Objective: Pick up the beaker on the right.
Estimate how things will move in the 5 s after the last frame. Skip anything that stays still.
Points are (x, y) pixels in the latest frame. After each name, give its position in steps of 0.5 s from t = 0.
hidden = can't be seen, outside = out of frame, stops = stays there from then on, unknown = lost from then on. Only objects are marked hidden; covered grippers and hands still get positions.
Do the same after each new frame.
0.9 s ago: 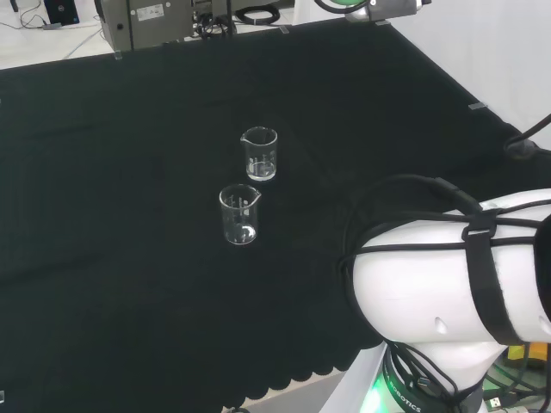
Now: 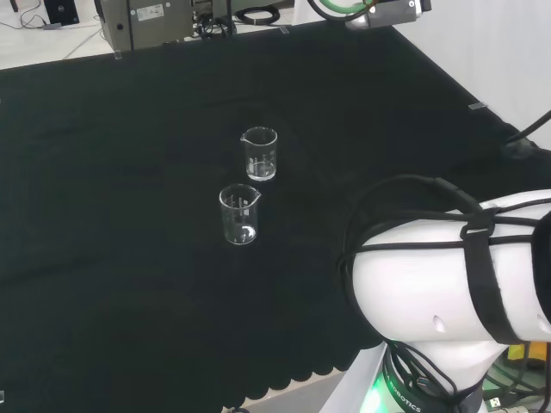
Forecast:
robot's hand: outside outside outside (293, 45) (330, 26) (325, 44) (273, 93) (276, 122) (270, 131) (265, 134) (259, 136)

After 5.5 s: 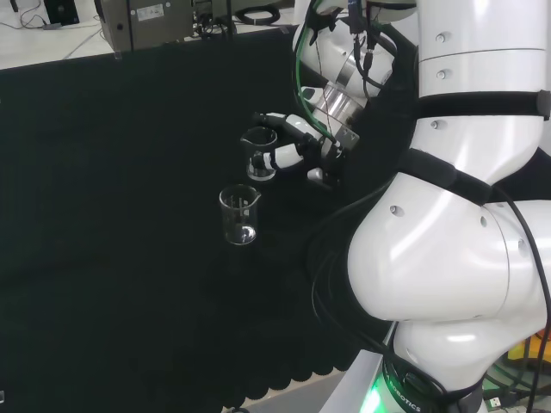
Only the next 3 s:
clear glass beaker: (260, 154) (260, 154) (259, 155) (260, 152) (264, 137) (269, 122) (271, 114)
robot's hand: (253, 139) (251, 139) (248, 140) (245, 144) (247, 152) (252, 123) (264, 115)

